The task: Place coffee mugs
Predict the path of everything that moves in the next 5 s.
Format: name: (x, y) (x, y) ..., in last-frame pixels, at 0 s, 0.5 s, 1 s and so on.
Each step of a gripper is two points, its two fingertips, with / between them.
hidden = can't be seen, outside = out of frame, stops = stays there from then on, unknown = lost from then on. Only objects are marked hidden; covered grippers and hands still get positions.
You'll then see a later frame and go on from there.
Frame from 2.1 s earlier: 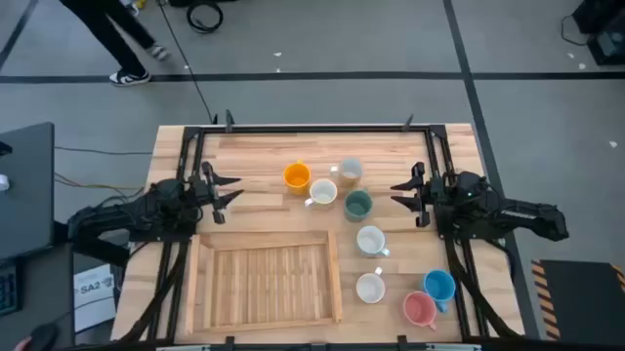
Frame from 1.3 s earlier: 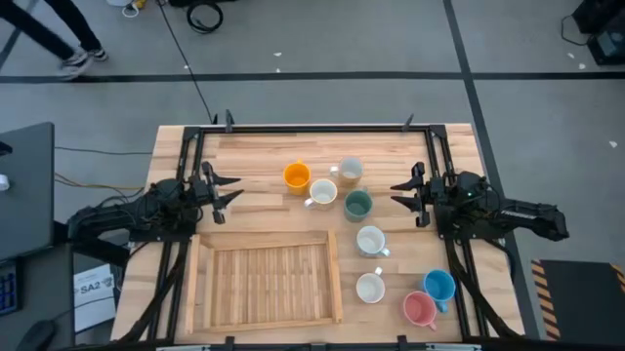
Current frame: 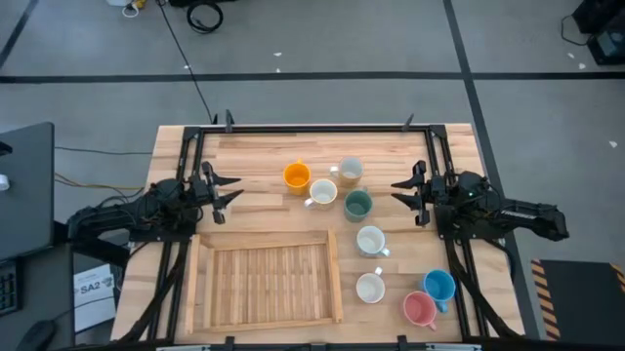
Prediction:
robot's right gripper: (391, 193)/(391, 185) (393, 189)/(393, 181) (394, 188)/(394, 180) (420, 168)/(419, 161) (393, 141)/(395, 134) (364, 120)/(367, 114) (340, 111)/(344, 105) (334, 130)/(336, 125) (346, 150)/(349, 146) (358, 156)/(363, 154) (360, 162)/(365, 160)

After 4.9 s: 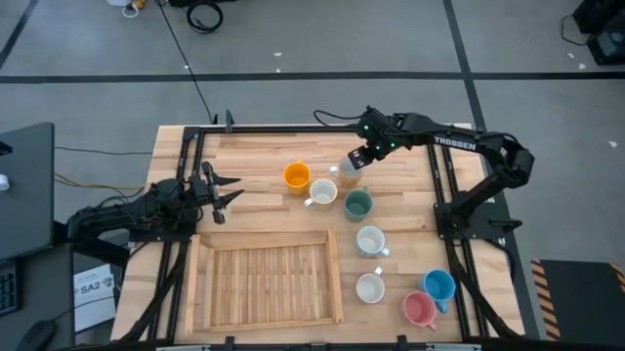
white mug with yellow pattern: (349, 172) (349, 172) (350, 173) (349, 169) (337, 144) (317, 143) (301, 174) (287, 218) (292, 255) (296, 286) (302, 296)
robot's right gripper: (360, 160)/(365, 157) (357, 171)/(363, 169) (359, 175)/(360, 174) (359, 165)/(359, 165) (344, 133)/(345, 133) (326, 135)/(326, 135) (307, 158)/(308, 157) (293, 200)/(293, 199) (290, 236)/(290, 235) (293, 272)/(293, 271) (299, 283)/(299, 282)

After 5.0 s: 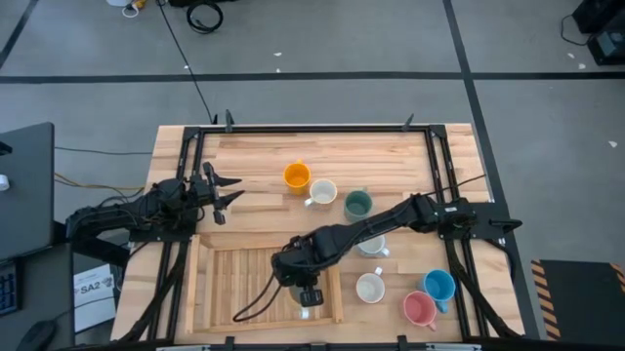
white mug with yellow pattern: (302, 296) (305, 298) (306, 300) (312, 299) (318, 300) stops
robot's right gripper: (299, 283)/(299, 282) (301, 284)/(300, 283) (303, 290)/(303, 289) (312, 284)/(311, 283) (315, 289)/(314, 287) (316, 296)/(314, 289) (317, 298)/(313, 287) (317, 298)/(313, 286) (316, 296)/(311, 283) (309, 268)/(305, 255) (308, 215)/(307, 201)

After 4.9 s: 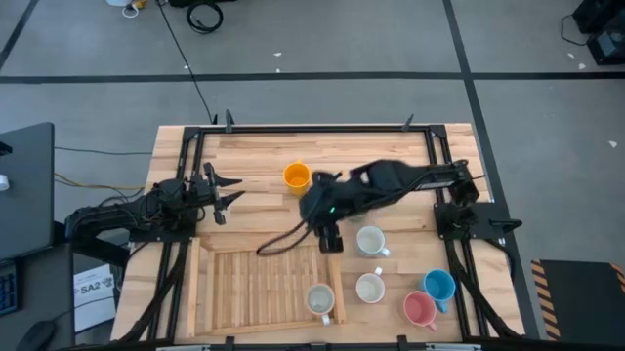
white mug with pink pattern: hidden (322, 194) (322, 194) (322, 194) (322, 194) (322, 194) (321, 195) (320, 196) (319, 197) (308, 195) (285, 194)
robot's right gripper: (307, 227)/(306, 212) (318, 177)/(321, 164) (333, 156)/(341, 148) (336, 168)/(345, 162) (328, 183)/(336, 177) (326, 190)/(334, 184) (323, 194)/(330, 188) (325, 192)/(329, 189) (326, 192)/(326, 192) (315, 190)/(316, 190) (289, 185)/(289, 184)

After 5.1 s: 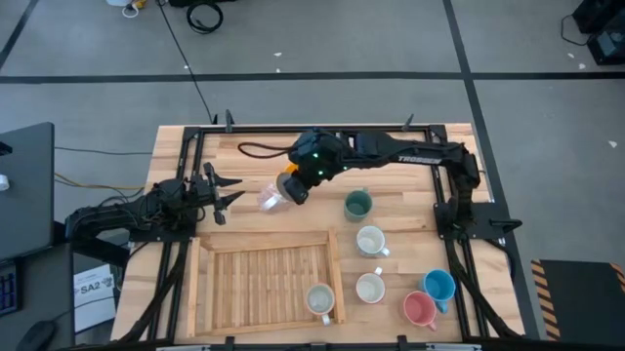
white mug with pink pattern: (279, 194) (270, 225) (283, 257) (287, 261) (291, 252) (297, 247) (295, 239) (292, 222) (298, 201) (308, 207) (310, 210)
robot's right gripper: (285, 186)/(286, 185) (276, 214)/(277, 214) (285, 247)/(284, 246) (284, 246)/(284, 245) (288, 234)/(288, 233) (295, 232)/(295, 231) (293, 229)/(293, 228) (293, 201)/(293, 200) (302, 188)/(302, 187) (309, 196)/(310, 195) (312, 198)/(312, 197)

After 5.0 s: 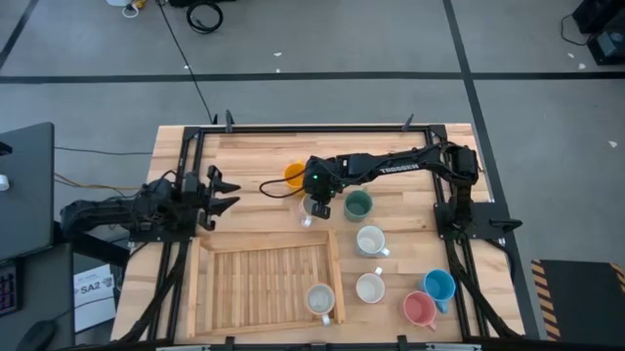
white mug with pink pattern: (310, 210) (311, 213) (308, 210) (308, 210) (308, 210) (308, 210) (307, 210) (305, 212) (304, 213) (300, 219) (290, 237)
robot's left gripper: (241, 188)/(240, 198) (250, 187)/(249, 198) (265, 188)/(265, 199) (284, 188)/(284, 199) (304, 190)/(303, 201) (321, 184)/(320, 195) (315, 193)/(314, 202) (312, 198)/(311, 204) (312, 200)/(311, 201) (305, 201)/(305, 203) (293, 213)/(293, 215)
robot's right gripper: (312, 198)/(312, 197) (310, 201)/(310, 198) (309, 204)/(310, 197) (303, 197)/(304, 190) (329, 184)/(330, 176) (350, 162)/(351, 154) (365, 166)/(367, 159) (367, 175)/(369, 168) stops

